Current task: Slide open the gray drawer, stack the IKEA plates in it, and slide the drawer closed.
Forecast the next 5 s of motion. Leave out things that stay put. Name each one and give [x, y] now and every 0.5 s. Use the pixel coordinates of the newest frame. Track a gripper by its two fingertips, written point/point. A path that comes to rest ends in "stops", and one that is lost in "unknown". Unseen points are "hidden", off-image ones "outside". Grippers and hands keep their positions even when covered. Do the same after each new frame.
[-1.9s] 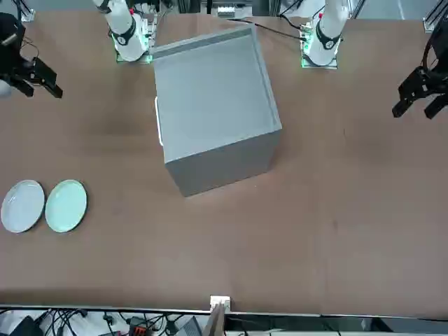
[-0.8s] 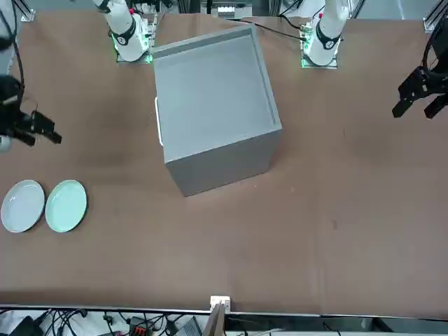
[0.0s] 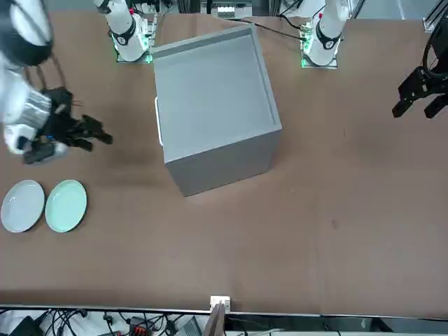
left gripper: [111, 141]/[92, 148] [145, 127]/[127, 137] [152, 124]/[135, 135] [159, 122]/[141, 134] [160, 120]/[144, 134] [162, 119]/[146, 134] [162, 121]/[147, 136] [162, 122]/[148, 138] [162, 123]/[153, 128] [160, 125]/[155, 126] [154, 127]/[151, 128]

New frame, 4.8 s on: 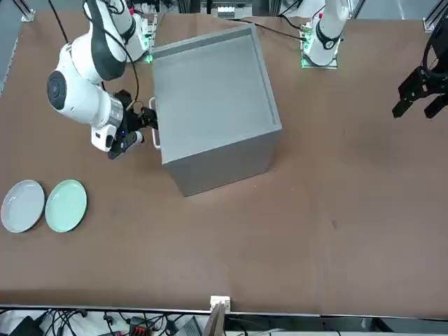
gray drawer with wooden interior: [197, 118] [190, 120] [182, 123] [173, 125] [163, 127] [153, 130] [147, 132] stops
left gripper: [158, 126]/[155, 127] [150, 127]/[147, 129] [142, 129]/[139, 131] [132, 132]/[129, 133] [121, 134]/[118, 135] [110, 136]/[107, 138] [99, 139]/[93, 142] [84, 144]/[67, 151] [61, 158]/[42, 161] [49, 173]/[33, 173] [52, 186]/[41, 187]

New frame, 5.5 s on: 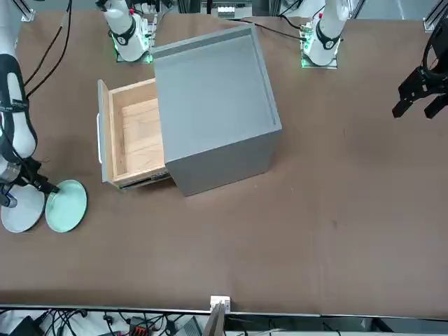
mint green plate: [66, 206] [65, 205] [65, 204] [65, 204] [64, 206] [59, 205] [45, 195] [34, 170] [57, 140] [95, 126] [122, 121]
left gripper: [58, 190]/[50, 193] [58, 190]/[50, 194] [58, 190]/[53, 194] [58, 191]/[55, 194] [56, 192]/[54, 195] [47, 191]/[44, 194] [30, 182]/[27, 184] [18, 160]/[16, 163] [39, 136]/[37, 139] [76, 126]/[73, 129] [103, 123]/[101, 127]

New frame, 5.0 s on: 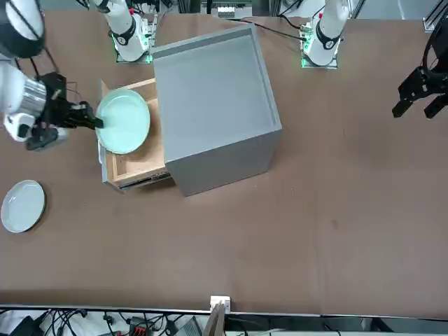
mint green plate: [122, 121] [136, 120] [151, 126] [159, 134] stops
left gripper: [103, 123]/[101, 127] [118, 122]/[115, 126] [129, 123]/[121, 128] [118, 126]/[100, 132] [87, 132]/[61, 136] [55, 155]/[31, 154] [42, 180]/[27, 177] [36, 194]/[26, 195] [30, 195]/[20, 196] [25, 192]/[15, 194] [24, 190]/[17, 193]

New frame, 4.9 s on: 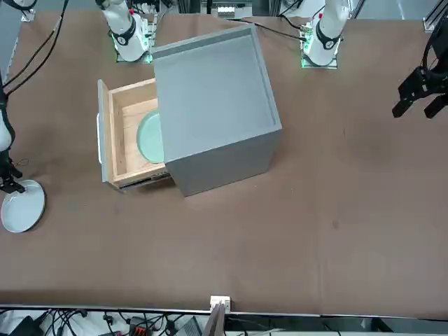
white plate: [23, 206] [23, 206] [25, 209] [26, 211] [25, 200] [23, 189] [31, 167] [53, 145] [87, 133] [116, 127] [148, 132]
left gripper: [24, 190]/[15, 192] [27, 191]/[22, 193] [26, 190]/[23, 192] [25, 192]/[22, 195] [19, 184]/[16, 187] [13, 176]/[10, 178] [18, 160]/[16, 163] [36, 144]/[34, 148] [68, 136]/[66, 140] [96, 132]/[94, 136] [127, 134]/[125, 138]

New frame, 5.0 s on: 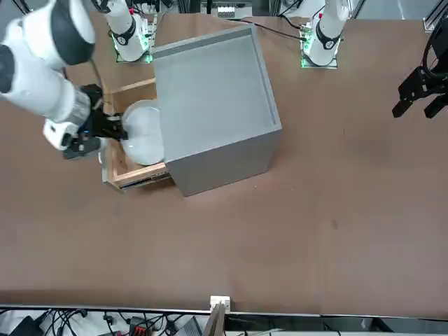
gray drawer with wooden interior: [147, 132] [147, 132] [147, 132] [147, 132] [147, 132] [147, 132] [147, 132] [163, 127] [178, 124] [193, 120] [200, 118]
white plate: [148, 132] [162, 133] [161, 136] [160, 136] [160, 135] [160, 135] [160, 135] [176, 131] hidden hidden hidden
left gripper: [127, 134]/[125, 138] [143, 132]/[141, 135] [133, 130]/[116, 136] [107, 132]/[88, 139] [80, 137]/[64, 144] [89, 142]/[78, 147] [98, 147]/[93, 150] [118, 147]/[115, 150] [136, 144]/[133, 147] [151, 138]/[148, 140] [159, 134]/[156, 136]

